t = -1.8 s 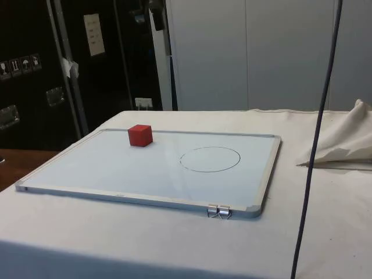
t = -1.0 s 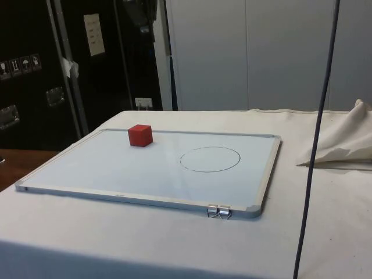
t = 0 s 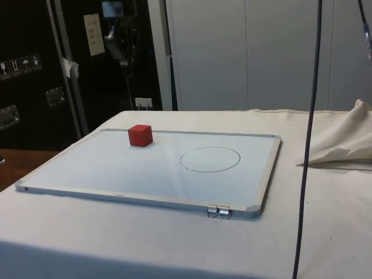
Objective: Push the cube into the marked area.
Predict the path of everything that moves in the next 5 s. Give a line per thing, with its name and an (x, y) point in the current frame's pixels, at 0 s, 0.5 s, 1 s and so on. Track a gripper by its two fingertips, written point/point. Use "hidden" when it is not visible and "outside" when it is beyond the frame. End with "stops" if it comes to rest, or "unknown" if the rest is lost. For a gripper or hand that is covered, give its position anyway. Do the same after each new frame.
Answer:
red cube: (140, 135) (140, 135) (140, 135) (140, 135) (140, 136) (139, 136) (139, 137) (141, 139) (142, 142) (144, 144) (144, 145)
robot gripper: (127, 76)/(129, 76) (123, 92)/(125, 91) (118, 107)/(120, 106) (116, 120)/(118, 119) (123, 123)/(125, 123) (130, 127)/(132, 126) (136, 130)/(138, 130) (139, 133)/(141, 132) (141, 136)/(144, 135) (151, 142)/(153, 141) (149, 141)/(151, 141)

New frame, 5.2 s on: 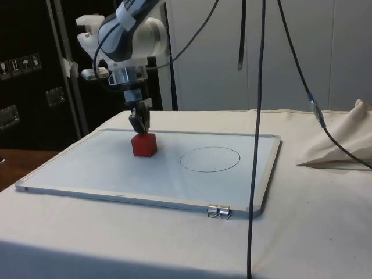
red cube: (144, 145) (147, 145) (150, 146) (159, 148) (172, 150) (181, 149) (187, 149) (197, 150) (202, 151) stops
robot gripper: (144, 138)/(146, 138) (142, 139)/(144, 138) (140, 140)/(142, 139) (146, 145)/(148, 144) (156, 153)/(159, 152) (166, 153)/(168, 152) (174, 151)/(176, 150) (186, 146)/(189, 145) (186, 144)/(189, 143) (173, 141)/(175, 140) (164, 132)/(166, 131)

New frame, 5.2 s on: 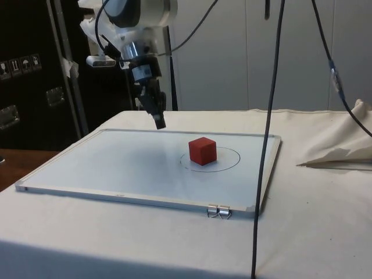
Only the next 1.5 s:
robot gripper: (160, 128)/(163, 127) (156, 122)/(158, 121) (151, 122)/(153, 121) (146, 121)/(148, 121)

